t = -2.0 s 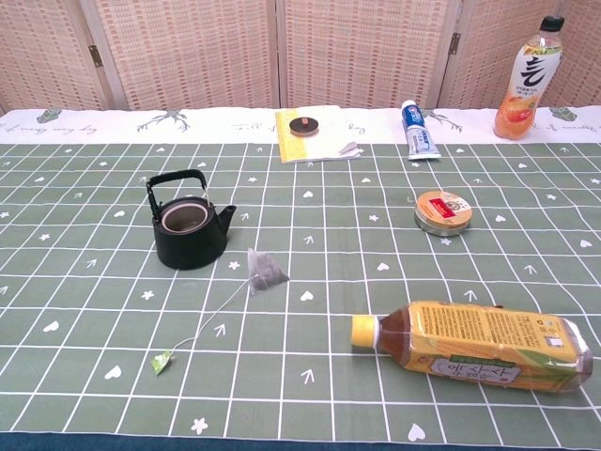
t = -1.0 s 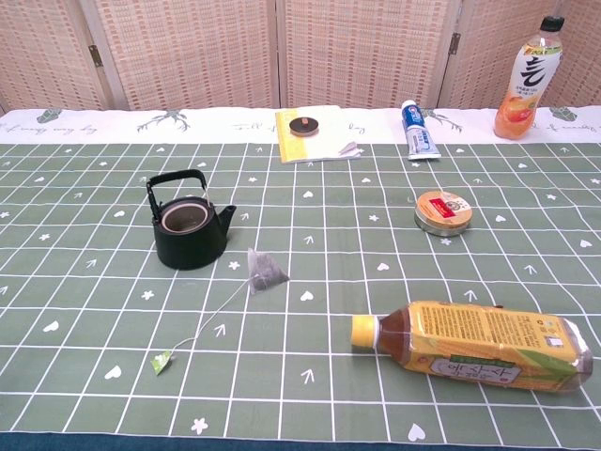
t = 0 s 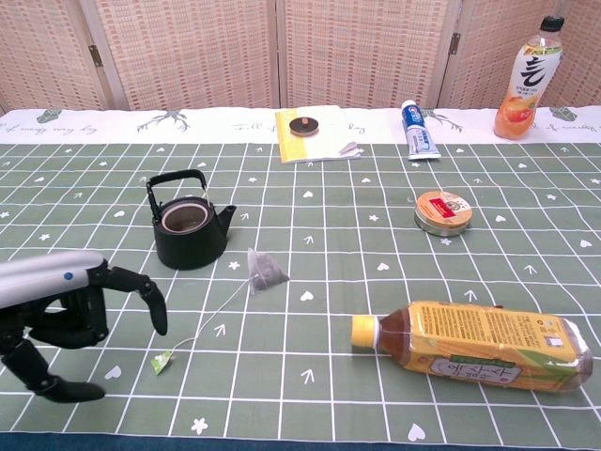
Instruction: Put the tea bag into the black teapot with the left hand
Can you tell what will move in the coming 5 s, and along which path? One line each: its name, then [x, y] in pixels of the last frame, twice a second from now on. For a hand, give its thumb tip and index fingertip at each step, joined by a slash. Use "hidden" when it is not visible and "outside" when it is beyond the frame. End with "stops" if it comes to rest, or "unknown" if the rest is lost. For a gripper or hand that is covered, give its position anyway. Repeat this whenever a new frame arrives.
left robot hand: [103, 393]/[162, 334] [155, 366]/[189, 341] [172, 368]/[201, 348] [166, 375]/[195, 357] [154, 373]/[184, 357] [152, 370]/[179, 355] [151, 372]/[173, 359] [152, 371]/[162, 363] [152, 366]/[155, 361] [148, 354]/[150, 351] [146, 327]/[148, 325]

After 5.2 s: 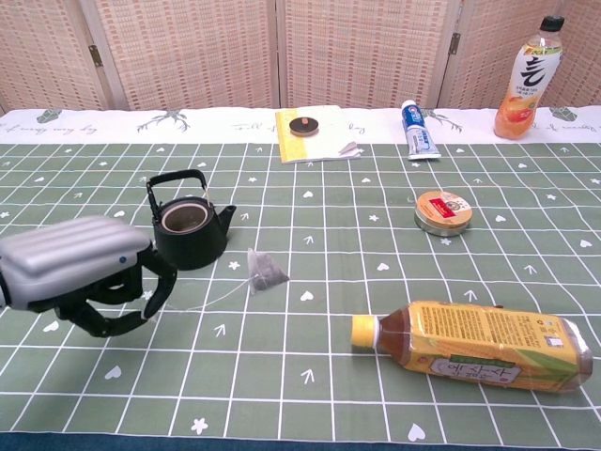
pyramid tea bag with green tag: [265, 272] [258, 270] [229, 259] [234, 222] [207, 182] [184, 186] [176, 204] [179, 213] [183, 218] stops
left robot hand: [146, 317]/[147, 315] [156, 228]/[158, 225] [168, 149]/[170, 146] [189, 107]/[192, 104] [172, 58]/[174, 54] [151, 55]/[154, 51] [128, 81]/[132, 78] [129, 144]/[134, 140] [136, 208]/[154, 194] [134, 240]/[193, 185] [119, 238]/[159, 192]

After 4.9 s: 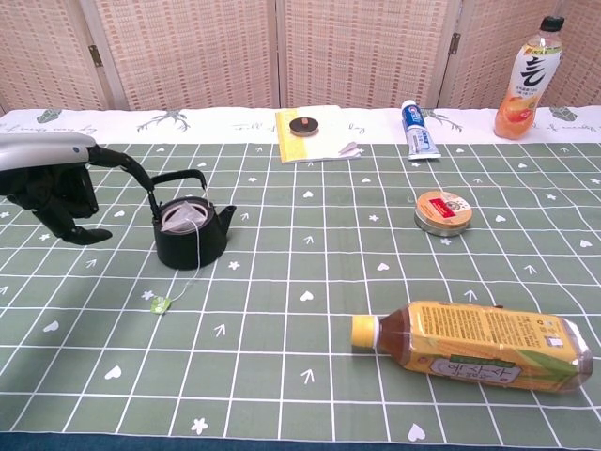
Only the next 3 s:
left robot hand: [112, 235]/[152, 190] [146, 250]/[185, 202] [162, 257]/[198, 215] [165, 263]/[199, 225] [153, 246]/[190, 197] [135, 204]/[176, 123] outside

